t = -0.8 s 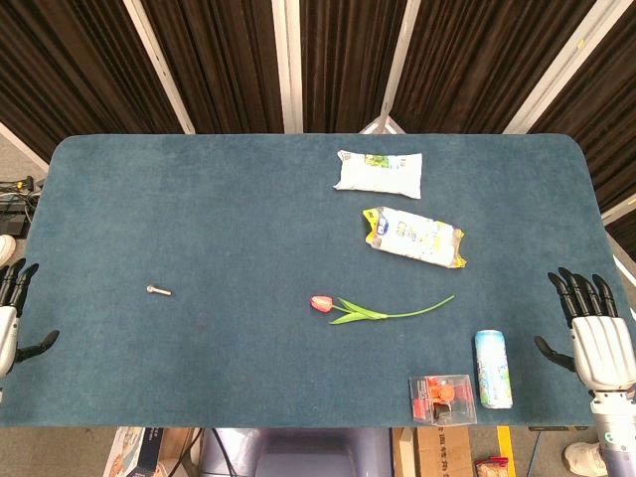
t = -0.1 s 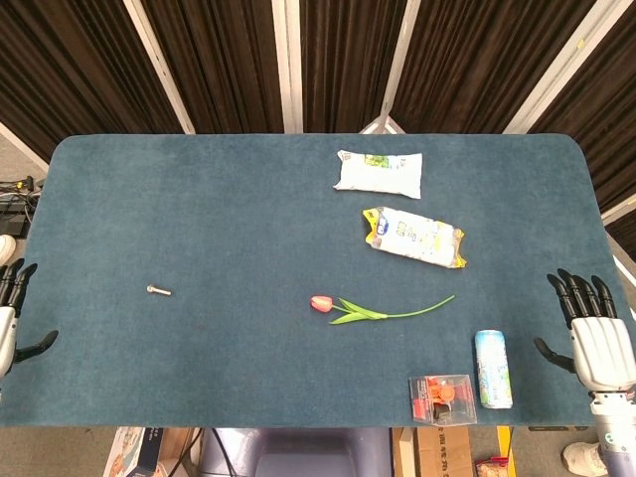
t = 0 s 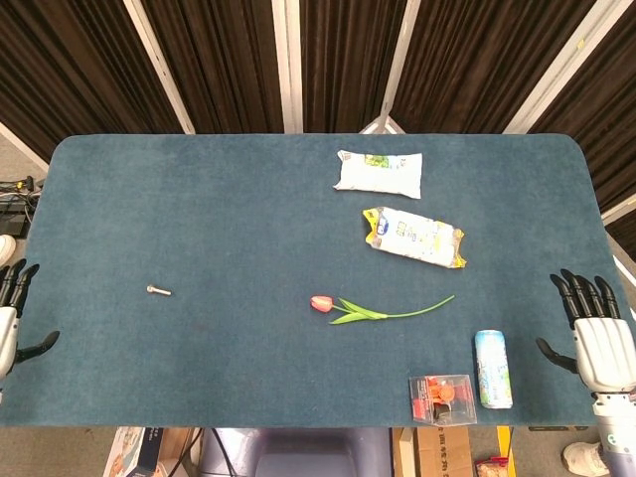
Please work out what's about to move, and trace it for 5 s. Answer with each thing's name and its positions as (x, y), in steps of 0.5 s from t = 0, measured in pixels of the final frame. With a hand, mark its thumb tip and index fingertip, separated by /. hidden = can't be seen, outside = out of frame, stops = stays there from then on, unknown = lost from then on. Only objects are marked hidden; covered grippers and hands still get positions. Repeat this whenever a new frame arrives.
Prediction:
left robot hand: (58, 333)/(38, 265) (81, 322)/(82, 265) (107, 312)/(124, 268) (134, 305)/(151, 274) (153, 301)/(164, 278) (162, 299)/(170, 282) (164, 300)/(169, 287) stops

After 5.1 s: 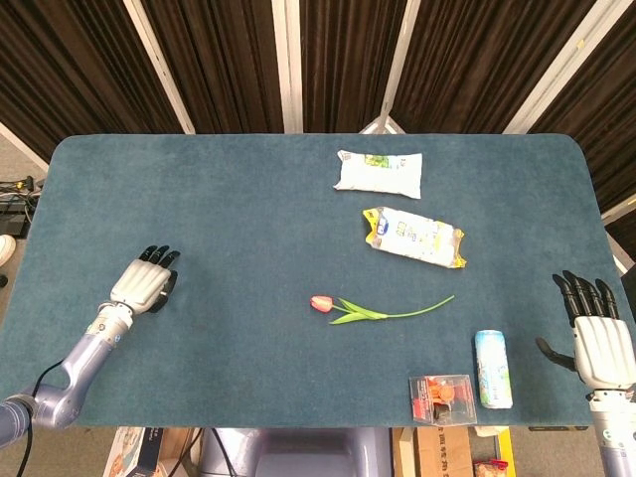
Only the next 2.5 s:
small silver bolt: (157, 290) (156, 288) (150, 285) (143, 287) stops
left robot hand: (166, 296)/(168, 291) (163, 294)/(165, 289) (154, 291)/(156, 285) (140, 289)/(142, 283) (138, 289)/(145, 274) (136, 289)/(147, 268)

